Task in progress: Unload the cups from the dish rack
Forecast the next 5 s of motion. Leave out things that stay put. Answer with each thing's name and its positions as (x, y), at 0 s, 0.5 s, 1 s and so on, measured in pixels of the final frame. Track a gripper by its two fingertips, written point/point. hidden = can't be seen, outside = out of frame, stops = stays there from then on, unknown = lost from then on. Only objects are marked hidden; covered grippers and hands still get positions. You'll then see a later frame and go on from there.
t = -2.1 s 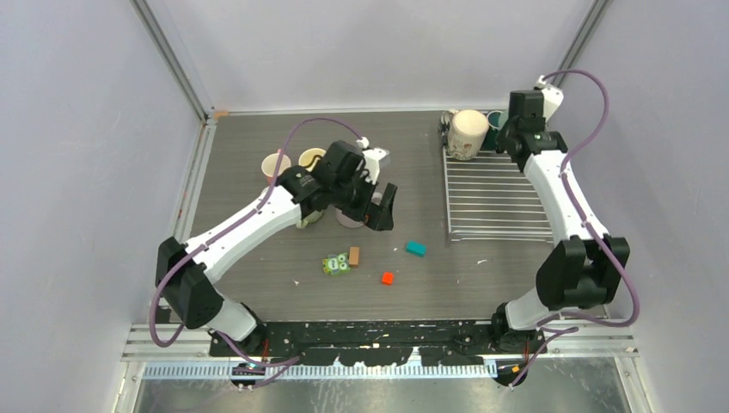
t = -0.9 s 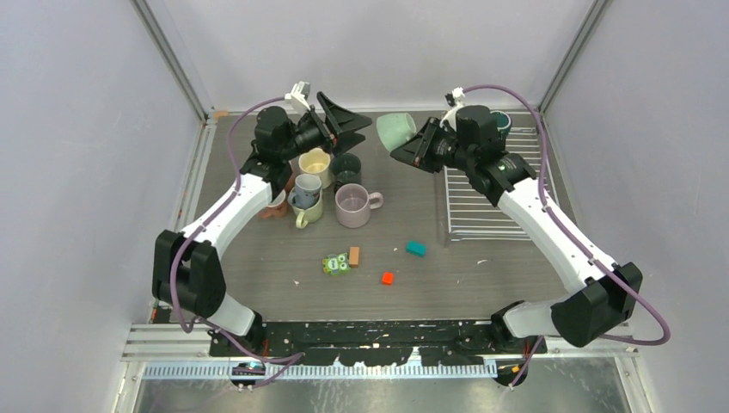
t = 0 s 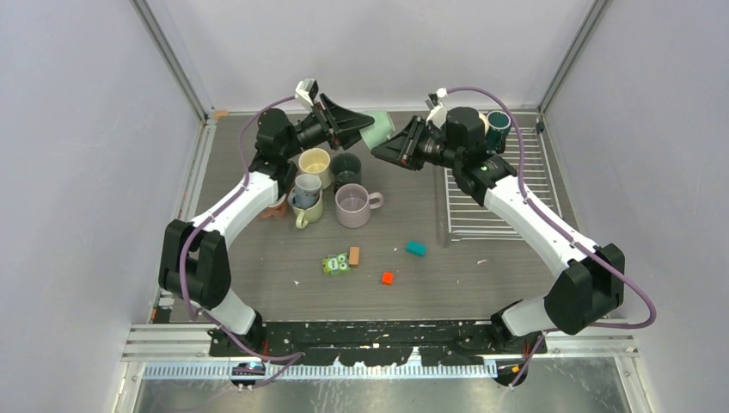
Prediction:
light green cup: (377, 130) (375, 133) (370, 140) (362, 163) (353, 190) stops
robot's left gripper: (375, 127)/(374, 119) (375, 128)/(375, 127) (374, 138)/(374, 137) (369, 165)/(370, 165) (368, 197)/(369, 197) (362, 197)/(363, 197) (362, 197)/(363, 198) (362, 197)/(363, 197) (360, 197)/(365, 199) (356, 189)/(373, 196) (349, 173)/(381, 185)
robot's right gripper: (373, 152)/(375, 154) (370, 154)/(373, 157) (377, 162)/(399, 174) (420, 170)/(450, 185) (437, 170)/(464, 188) (436, 175)/(462, 193) (435, 176)/(461, 194) (434, 175)/(461, 193) (434, 175)/(460, 193) (433, 175)/(459, 193) (437, 169)/(463, 188)

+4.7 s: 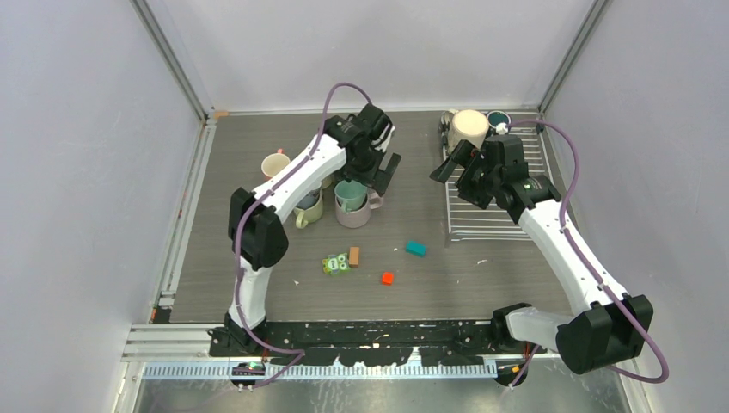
robot's left gripper: (351, 181)/(382, 193) (343, 176)/(376, 188) (342, 195)/(372, 207) (346, 197)/(374, 209) (347, 197)/(375, 210) (348, 198)/(376, 211) stops
robot's right gripper: (433, 175)/(459, 193) (439, 166)/(467, 184) (452, 148)/(480, 167) (489, 124)/(514, 146) (502, 129)/(524, 144) (501, 131)/(515, 139) (496, 141)/(507, 147) (495, 143)/(500, 145) (500, 146)/(505, 148) (504, 153)/(512, 155) (502, 155)/(512, 159)

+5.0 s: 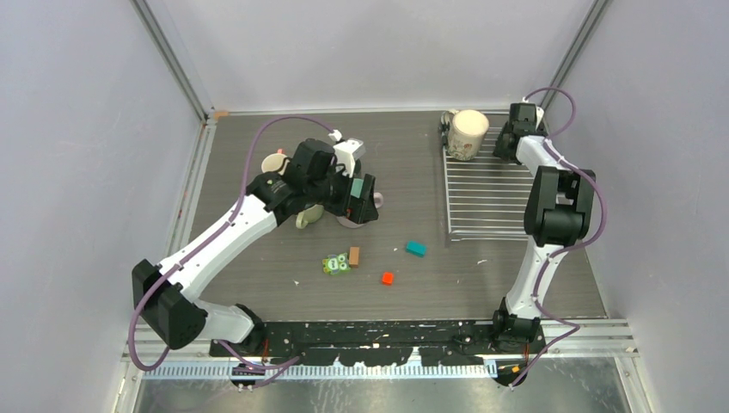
dark teal mug: hidden hidden hidden hidden hidden hidden (424, 123) (406, 118) (382, 110) (371, 106) (370, 107)
robot's left gripper: (350, 203)/(377, 215) (350, 203)/(377, 215) (350, 204)/(378, 216) (351, 205)/(379, 216) (354, 204)/(381, 213) (353, 191)/(379, 191) (350, 156)/(368, 143) (359, 135)/(367, 116) (366, 114)/(363, 99) (365, 107)/(361, 98) (367, 107)/(366, 106)
robot's right gripper: (501, 155)/(512, 159) (505, 155)/(510, 157) (507, 156)/(512, 158) (517, 152)/(522, 154) (522, 148)/(527, 150) (494, 145)/(500, 147) (435, 152)/(440, 153) (394, 147)/(399, 149) (371, 139)/(374, 141) (360, 136)/(362, 138) (359, 138)/(361, 141)

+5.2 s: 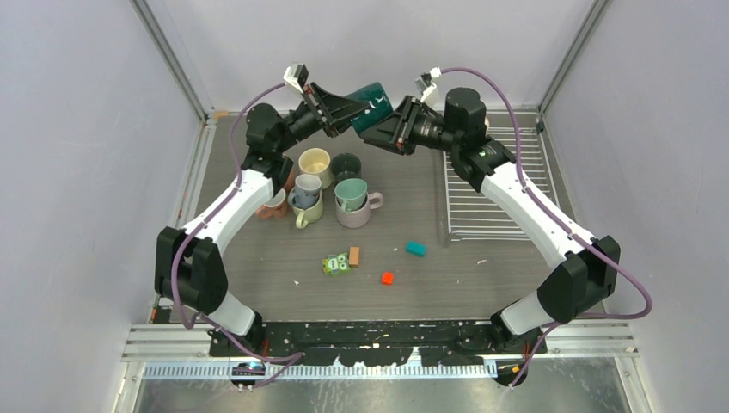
dark teal mug: (370, 107) (359, 126) (316, 164) (273, 212) (266, 231) (270, 235) stops
robot's left gripper: (369, 105)/(369, 104) (366, 123)/(367, 121) (324, 154)/(326, 153) (279, 214)/(282, 213) (283, 235)/(286, 234) (284, 234)/(287, 233) (287, 235)/(290, 234) (287, 235)/(290, 234) (286, 235)/(292, 233) (282, 232)/(292, 229) (270, 226)/(295, 220)
robot's right gripper: (360, 136)/(364, 140) (367, 147)/(387, 157) (386, 157)/(413, 164) (392, 158)/(421, 164) stops

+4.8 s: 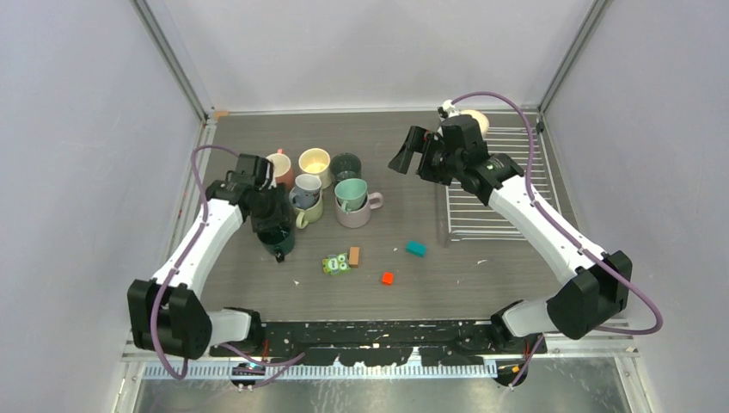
large cream mug: (466, 135) (466, 135) (466, 135) (466, 135) (466, 135) (468, 136) (473, 139) (479, 139) (488, 139) stops
robot's left gripper: (275, 228)/(292, 224) (273, 214)/(305, 208) (299, 208)/(329, 207) (306, 205)/(335, 206) (310, 207)/(338, 208) stops
robot's right gripper: (391, 165)/(420, 173) (401, 136)/(432, 146) (431, 96)/(461, 106) (439, 91)/(468, 96) (435, 104)/(463, 106) (439, 111)/(468, 110) (450, 115)/(481, 114) (464, 114)/(495, 117) (483, 116)/(511, 128) (491, 115)/(513, 135) (503, 105)/(518, 132)

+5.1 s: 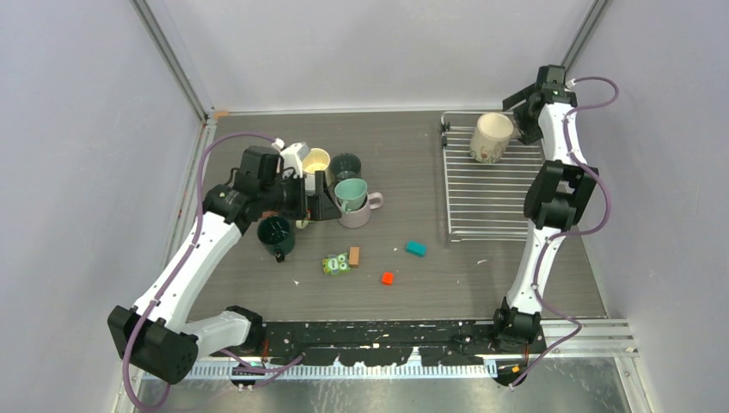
large cream mug: (492, 138) (492, 138) (492, 138) (491, 138) (486, 138) (482, 138) (480, 136) (478, 137) (474, 138) stops
robot's left gripper: (313, 213)/(341, 213) (314, 213)/(342, 214) (317, 215)/(344, 216) (317, 215)/(344, 216) (317, 216)/(345, 217) (319, 217)/(346, 218) (321, 218)/(348, 220) (321, 218)/(349, 221) (322, 219)/(350, 222) (324, 220)/(351, 223) (327, 223)/(354, 226)
robot's right gripper: (504, 111)/(518, 138) (509, 100)/(528, 124) (501, 94)/(517, 116) (495, 96)/(510, 116) (494, 109)/(509, 131) (496, 119)/(507, 144) (497, 118)/(505, 145) (494, 120)/(503, 146) (481, 124)/(494, 148) (465, 143)/(490, 158) (465, 155)/(491, 161)

